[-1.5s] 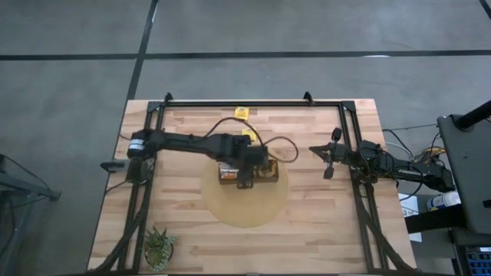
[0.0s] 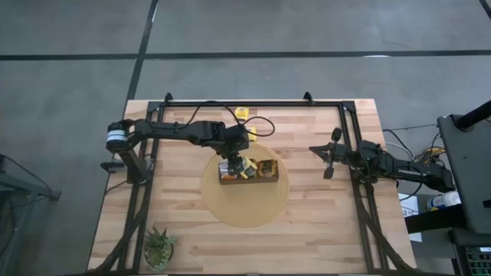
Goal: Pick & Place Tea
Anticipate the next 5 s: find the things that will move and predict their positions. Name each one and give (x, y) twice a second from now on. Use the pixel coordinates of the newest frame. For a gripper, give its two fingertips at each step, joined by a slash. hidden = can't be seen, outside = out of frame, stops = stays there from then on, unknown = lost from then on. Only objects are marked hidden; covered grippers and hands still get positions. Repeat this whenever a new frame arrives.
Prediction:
robot's left gripper: (239, 154)/(241, 163) (239, 156)/(242, 165) (239, 159)/(242, 167) (241, 163)/(241, 163) (245, 161)/(245, 161) (242, 162)/(242, 162) (245, 166)/(245, 166) (244, 164)/(244, 164) (246, 169)/(246, 169) (247, 167)/(245, 171) (253, 173)/(250, 182)

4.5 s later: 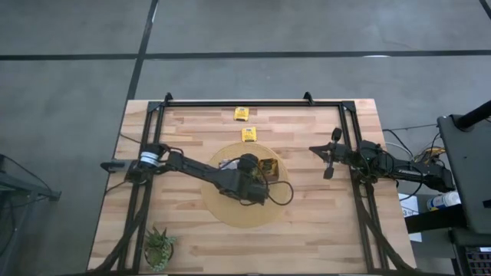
robot's left gripper: (247, 167)/(245, 171) (253, 170)/(250, 179) (260, 176)/(257, 185) (267, 164)/(265, 173) (270, 160)/(268, 169) (272, 160)/(270, 169) (274, 161)/(272, 170) (269, 163)/(267, 172) (274, 159)/(273, 168) (262, 163)/(259, 171) (273, 162)/(271, 171)

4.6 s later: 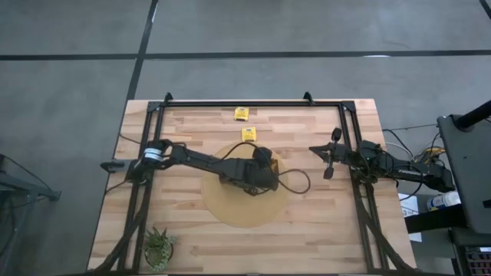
robot's left gripper: (265, 162)/(263, 170) (273, 163)/(271, 171) (271, 159)/(269, 167) (270, 149)/(269, 157) (270, 153)/(269, 161) (271, 154)/(271, 162) (265, 151)/(265, 159) (268, 151)/(267, 158) (266, 150)/(266, 158) (260, 139)/(260, 147) (250, 129)/(251, 137)

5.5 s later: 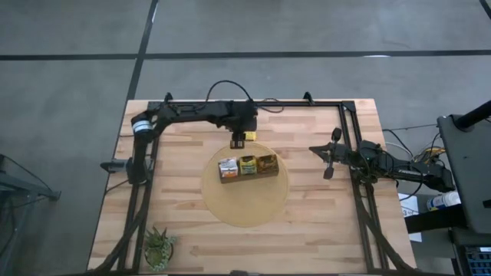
yellow tea packet: hidden hidden hidden (242, 113) (242, 115) (241, 116) (241, 117) (242, 125) (245, 147) (251, 171) (253, 175)
robot's left gripper: (244, 126)/(243, 134) (239, 110)/(239, 118) (241, 110)/(241, 117) (240, 114)/(240, 121) (238, 119)/(238, 124) (236, 122)/(236, 122) (235, 120)/(235, 120) (240, 128)/(240, 128) (244, 148)/(244, 148) (250, 174)/(250, 174) (253, 181)/(253, 181)

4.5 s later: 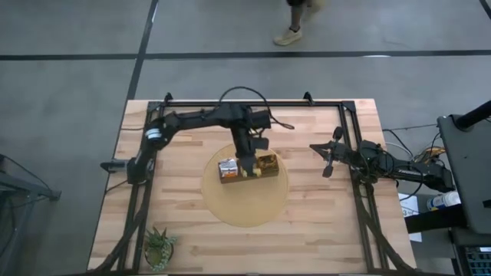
yellow tea packet: (251, 171) (253, 175) (252, 172) (249, 166) (247, 163) (246, 161) (245, 159) stops
green and yellow tea packet: (248, 166) (248, 166) (248, 166) (247, 165) hidden hidden hidden (245, 154) stops
wooden tea box: (249, 169) (249, 169) (249, 169) (249, 168) (248, 166) (247, 164) (245, 162) stops
round woven placemat: (245, 184) (245, 184) (245, 184) (245, 184) (244, 182) (243, 180) (242, 177) stops
robot's left gripper: (250, 174)/(250, 174) (253, 181)/(253, 181) (252, 177)/(252, 177) (249, 168)/(249, 168) (246, 164)/(246, 164) (246, 169)/(246, 169) (240, 159)/(242, 165) (241, 145)/(242, 152) (248, 125)/(249, 133) (244, 120)/(246, 126) (240, 119)/(242, 125)

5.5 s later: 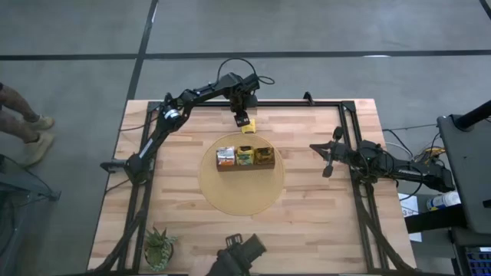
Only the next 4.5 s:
yellow tea packet: (248, 126) (248, 126) (247, 126) (247, 124) (249, 127) (251, 136) hidden (247, 155) (248, 152) (249, 150)
robot's left gripper: (239, 115)/(241, 121) (245, 116)/(246, 122) (242, 121)/(244, 127) (242, 122)/(242, 122) (246, 113)/(246, 114) (250, 130)/(250, 130) (245, 153)/(245, 154) (242, 151)/(242, 151) (245, 151)/(245, 151) (250, 151)/(250, 151)

